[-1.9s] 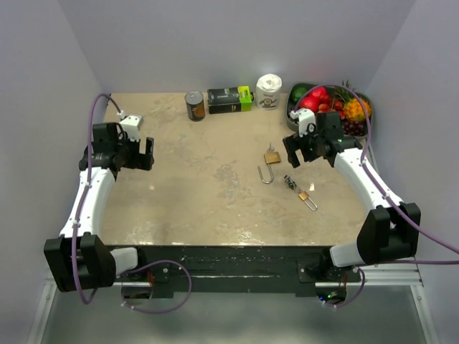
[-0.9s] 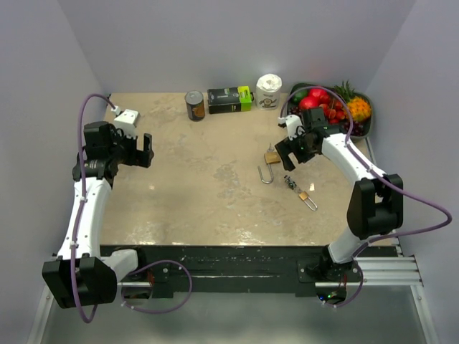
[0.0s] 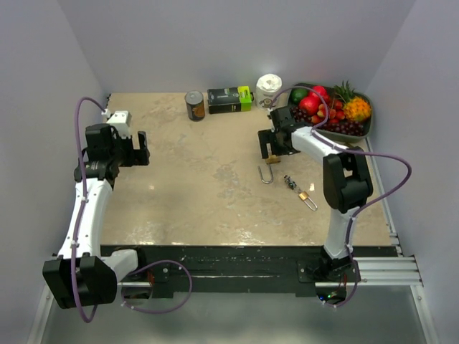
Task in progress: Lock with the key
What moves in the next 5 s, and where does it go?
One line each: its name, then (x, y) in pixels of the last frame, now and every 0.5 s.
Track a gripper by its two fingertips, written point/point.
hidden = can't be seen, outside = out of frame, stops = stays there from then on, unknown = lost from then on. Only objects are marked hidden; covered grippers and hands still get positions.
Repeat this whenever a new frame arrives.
large brass padlock: (270, 166) (270, 166) (270, 166) (269, 166) (260, 139) (254, 138) (255, 139) (253, 140) (245, 148) (243, 161) (244, 177)
small silver keys: hidden hidden hidden hidden hidden hidden hidden hidden (257, 141) (259, 155) (262, 174)
robot's left gripper: (121, 153)/(148, 154) (122, 158)/(148, 157) (122, 160)/(149, 160) (133, 157)/(158, 159) (176, 146)/(195, 155) (234, 149)/(252, 159) (248, 152)/(255, 154) (250, 152)/(251, 152) (236, 156)/(237, 157) (228, 176)/(228, 178) (228, 182)/(228, 183)
robot's right gripper: (267, 157)/(289, 153) (266, 157)/(286, 154) (264, 159)/(280, 156) (267, 158)/(280, 156) (261, 126)/(274, 128) (254, 126)/(268, 131) (250, 128)/(263, 132) (245, 122)/(267, 129) (275, 99)/(296, 99) (265, 174)/(269, 147) (258, 191)/(256, 167)

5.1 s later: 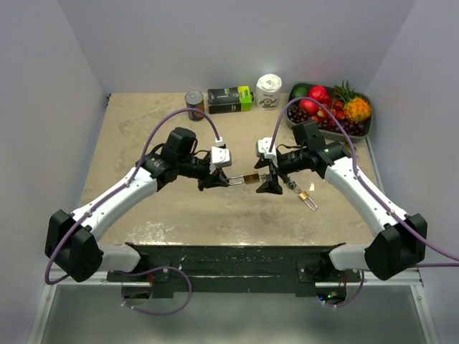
large brass padlock: (244, 180) (244, 180) (241, 181) (238, 180) (234, 178) (233, 174) (234, 177) (235, 181) (236, 183) (237, 185) (238, 187)
robot's left gripper: (229, 182)/(229, 183) (229, 183)/(229, 184) (228, 184)/(228, 185) (215, 166)/(217, 184) (216, 177)/(216, 193) (220, 178)/(220, 184) (222, 182)/(222, 184) (227, 189)/(227, 191) (230, 191)/(230, 193) (232, 194)/(232, 196) (234, 196)/(234, 197)
robot's right gripper: (256, 191)/(254, 168) (251, 188)/(249, 177) (249, 185)/(248, 181) (248, 185)/(248, 181) (243, 183)/(242, 179) (241, 180)/(241, 176) (240, 181)/(240, 177) (240, 187)/(240, 183) (241, 190)/(241, 186) (242, 193)/(242, 189) (244, 195)/(244, 191)

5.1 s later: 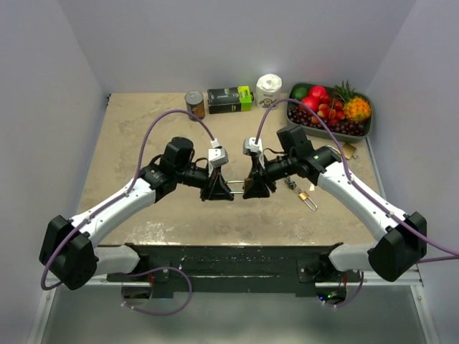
large brass padlock: (238, 187) (233, 185) (232, 184) (233, 180) (232, 179) (231, 181) (227, 180) (223, 180) (222, 181) (221, 180) (211, 174)
small silver keys: hidden (255, 193) (253, 192) hidden (250, 188) (254, 188) (249, 188) (243, 187) (243, 186) (247, 188) (252, 175)
robot's left gripper: (234, 196)/(234, 197) (221, 189)/(222, 191) (220, 188)/(220, 190) (222, 184)/(222, 185) (223, 178)/(223, 188) (226, 175)/(227, 185) (229, 187)/(229, 189) (219, 184)/(219, 185) (220, 185)/(220, 186) (220, 186)/(220, 187) (207, 179)/(207, 180)
robot's right gripper: (242, 197)/(242, 189) (253, 191)/(251, 173) (252, 191)/(251, 177) (240, 192)/(239, 178) (237, 185)/(237, 182) (236, 186)/(236, 182) (235, 188)/(235, 185) (247, 187)/(246, 173) (245, 189)/(243, 178) (241, 185)/(241, 185) (257, 177)/(257, 177)

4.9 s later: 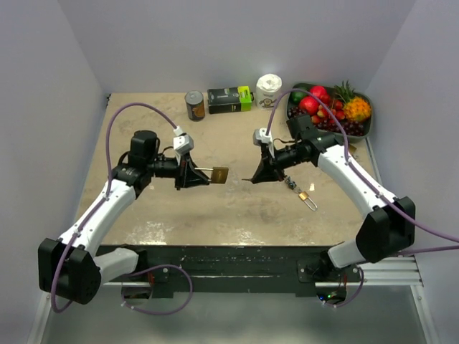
large brass padlock: (212, 175) (205, 168) (204, 167) (204, 168) (206, 171) (209, 173) (209, 172) (212, 170) (225, 161) hidden (268, 148)
small silver keys: (249, 181) (265, 152) (277, 152) (284, 152) hidden hidden (283, 149) (283, 149) hidden hidden hidden
robot's left gripper: (210, 180)/(210, 181) (203, 174)/(204, 175) (202, 170)/(203, 171) (202, 172)/(202, 173) (204, 177)/(205, 177) (210, 179)/(210, 179) (210, 180)/(211, 180) (211, 179)/(211, 179) (182, 150)/(198, 156) (174, 145)/(192, 151) (174, 150)/(192, 156)
robot's right gripper: (252, 180)/(252, 180) (266, 153)/(267, 153) (278, 151)/(278, 151) (279, 148)/(289, 144) (251, 146)/(264, 126) (221, 185)/(222, 156) (216, 185)/(216, 160) (216, 181)/(216, 163) (236, 162)/(244, 151) (253, 155)/(267, 152) (261, 152)/(275, 152)

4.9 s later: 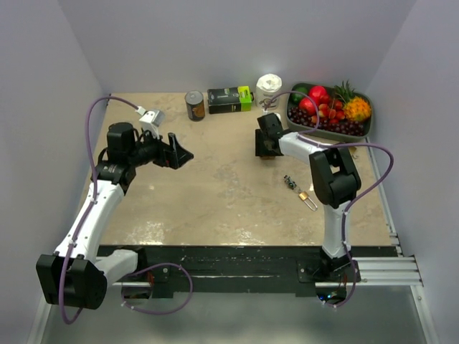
brass padlock with wide shackle: (341, 151) (341, 151) (341, 151) (341, 151) (341, 151) (341, 151) (340, 151) (339, 152) (339, 152) (336, 162) (328, 185)
robot's left gripper: (174, 149)/(192, 155) (174, 155)/(192, 161) (175, 157)/(193, 163) (176, 152)/(194, 159) (175, 133)/(192, 150) (182, 131)/(198, 145) (182, 133)/(197, 147) stops
robot's right gripper: (261, 153)/(275, 153) (261, 152)/(274, 152) (258, 151)/(276, 152) (255, 133)/(277, 129) (331, 137)/(353, 130) (343, 150)/(366, 155) (348, 146)/(368, 152) (341, 146)/(360, 151) (341, 146)/(358, 150) (339, 154)/(352, 158) (326, 175)/(344, 184)

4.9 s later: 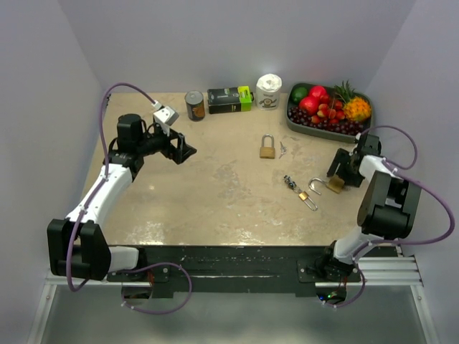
brass padlock with wide shackle: (328, 185) (327, 186) (327, 187) (327, 187) (327, 186) (327, 186) (324, 179) (276, 171) (239, 176) (231, 178) (231, 181)
robot's left gripper: (179, 135)/(196, 149) (179, 140)/(194, 156) (179, 142)/(193, 160) (179, 142)/(193, 160) (178, 142)/(193, 160) (178, 141)/(192, 159) (175, 136)/(192, 150) (196, 143)/(205, 162) (226, 172)/(227, 188) (223, 185)/(223, 193) (220, 191)/(220, 198)
robot's right gripper: (328, 175)/(345, 183) (330, 158)/(350, 149) (325, 187)/(331, 171) (330, 191)/(335, 174) (330, 192)/(339, 175) (332, 192)/(339, 180) (329, 186)/(336, 174) (289, 174)/(291, 159) (244, 186)/(245, 171) (238, 187)/(239, 172) (240, 190)/(240, 175)

